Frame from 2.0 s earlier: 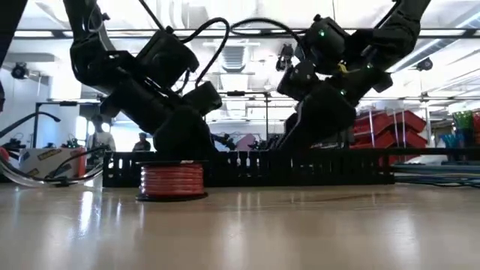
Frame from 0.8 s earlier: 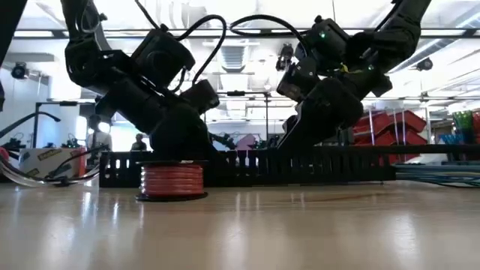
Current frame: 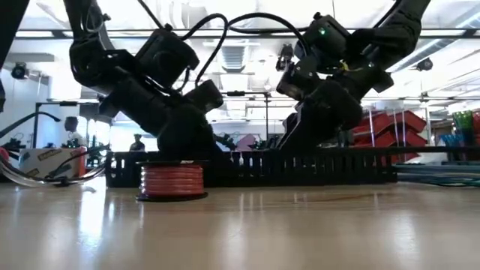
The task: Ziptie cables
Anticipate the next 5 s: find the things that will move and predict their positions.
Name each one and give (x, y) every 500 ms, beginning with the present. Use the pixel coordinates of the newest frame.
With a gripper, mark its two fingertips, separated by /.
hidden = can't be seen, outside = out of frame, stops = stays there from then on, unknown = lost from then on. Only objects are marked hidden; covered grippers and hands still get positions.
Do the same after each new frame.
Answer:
black slotted cable duct: (251, 167) (251, 167) (252, 167) (256, 167) (260, 167) (261, 160) (263, 157) (263, 167) (264, 167) (262, 167) (260, 167)
left gripper: (237, 170)/(232, 172) (237, 170)/(232, 172) (240, 169)/(235, 171) (245, 169)/(240, 171) (248, 169)/(243, 171) (247, 163)/(242, 165) (250, 147)/(239, 153) (228, 143)/(218, 150) (200, 157)/(188, 162) (190, 170)/(170, 173) (187, 173)/(168, 175)
right gripper: (265, 160)/(272, 164) (260, 159)/(267, 164) (258, 160)/(263, 164) (247, 160)/(252, 164) (239, 161)/(244, 165) (243, 154)/(249, 158) (251, 145)/(256, 148) (254, 150)/(261, 153) (256, 156)/(263, 159) (248, 158)/(253, 161) (244, 158)/(249, 161)

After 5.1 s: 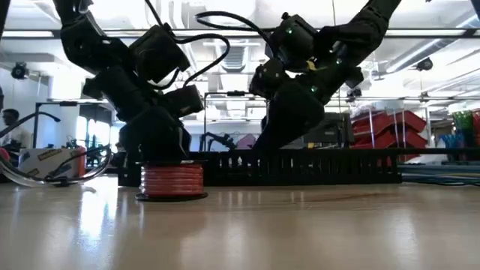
black slotted cable duct: (259, 167) (262, 167) (265, 167) (267, 167) stops
left gripper: (186, 173)/(168, 175) (187, 173)/(172, 175) (189, 173)/(175, 175) (190, 174)/(177, 176) (192, 174)/(180, 176) (197, 173)/(186, 176) stops
right gripper: (244, 158)/(249, 161) (246, 159)/(251, 162) (248, 159)/(254, 162) (249, 160)/(255, 163) (248, 160)/(253, 163) (242, 160)/(248, 163) (240, 161)/(246, 164) (241, 161)/(246, 164) (239, 160)/(244, 163) (236, 157)/(241, 160) (233, 154)/(238, 157)

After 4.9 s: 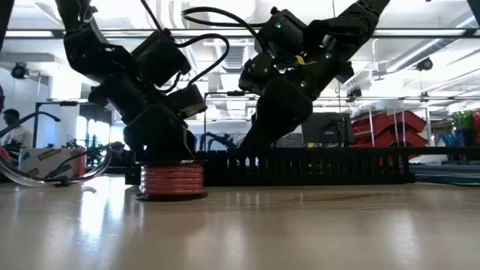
black slotted cable duct: (270, 167) (273, 165) (276, 164) (278, 164) (283, 165) (294, 161) (302, 156) (307, 161) (311, 166) (315, 166) (320, 166)
blue-green cable bundle: (440, 173) (441, 173) (442, 172) (443, 172) (445, 173) (452, 170) (458, 167) (460, 169) (461, 172) (464, 172) (467, 172)
left gripper: (193, 172)/(183, 174) (198, 171)/(187, 173) (202, 170)/(191, 173) (205, 170)/(195, 173) (210, 171)/(200, 174) (222, 168)/(213, 171) (231, 163)/(222, 167) (228, 162)/(215, 167) (225, 161)/(208, 168) (216, 164)/(199, 170) (205, 167)/(190, 172)

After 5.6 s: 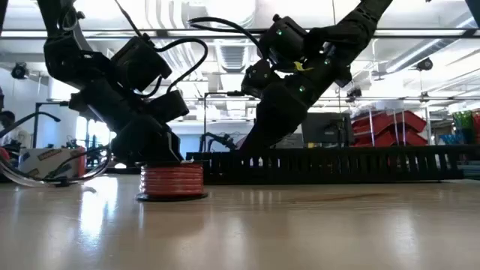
black slotted cable duct: (325, 165) (328, 165) (330, 166) (333, 166) (335, 166) (337, 167) (337, 167) (337, 167) (336, 167) (332, 167) (324, 167)
left gripper: (193, 170)/(179, 174) (194, 170)/(182, 173) (194, 169)/(184, 172) (195, 168)/(187, 172) (193, 168)/(187, 171) (191, 167)/(187, 170) (192, 166)/(188, 168) (194, 165)/(189, 168) (203, 170)/(190, 175) stops
right gripper: (233, 156)/(238, 159) (235, 156)/(241, 159) (238, 157)/(244, 160) (241, 157)/(247, 160) (245, 157)/(252, 161) (249, 157)/(257, 161) (249, 157)/(257, 161) (249, 157)/(257, 161) (248, 157)/(255, 161) (243, 158)/(250, 161) (235, 158)/(241, 161)

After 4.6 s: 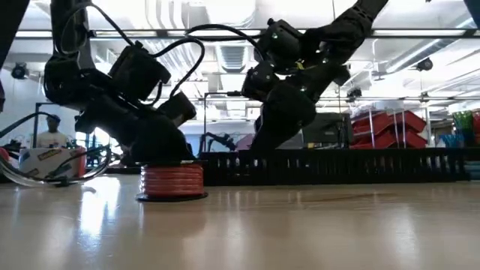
left gripper: (205, 172)/(192, 177) (205, 172)/(193, 177) (207, 171)/(196, 176) (205, 171)/(196, 176) (205, 171)/(196, 176) (206, 171)/(197, 176) (207, 171)/(198, 176) (208, 171)/(199, 176) (209, 171)/(200, 176) (210, 171)/(201, 176) (214, 170)/(205, 176)
right gripper: (242, 158)/(248, 161) (233, 158)/(239, 161) (235, 159)/(241, 162) (234, 159)/(240, 162) (234, 159)/(240, 162) (234, 159)/(240, 162) (235, 159)/(241, 162) (233, 159)/(240, 162) (232, 159)/(239, 163) (230, 159)/(239, 163) (218, 158)/(224, 161)

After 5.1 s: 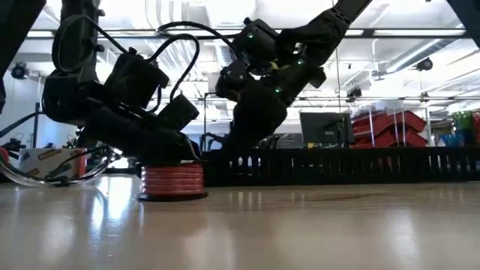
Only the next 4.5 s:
black slotted cable duct: (338, 166) (334, 166) (329, 167) stops
left gripper: (215, 170)/(205, 175) (210, 168)/(198, 174) (206, 166)/(190, 172) (182, 131)/(173, 141) (145, 74)/(149, 89) (117, 31)/(130, 50) (124, 49)/(129, 58) (129, 64)/(130, 68) (132, 76)/(132, 80) (135, 89)/(134, 93)
right gripper: (215, 158)/(221, 161) (220, 131)/(227, 135) (225, 104)/(233, 108) (262, 87)/(270, 89) (320, 78)/(326, 75) (367, 72)/(372, 66) (372, 82)/(375, 78) (374, 87)/(376, 83) stops

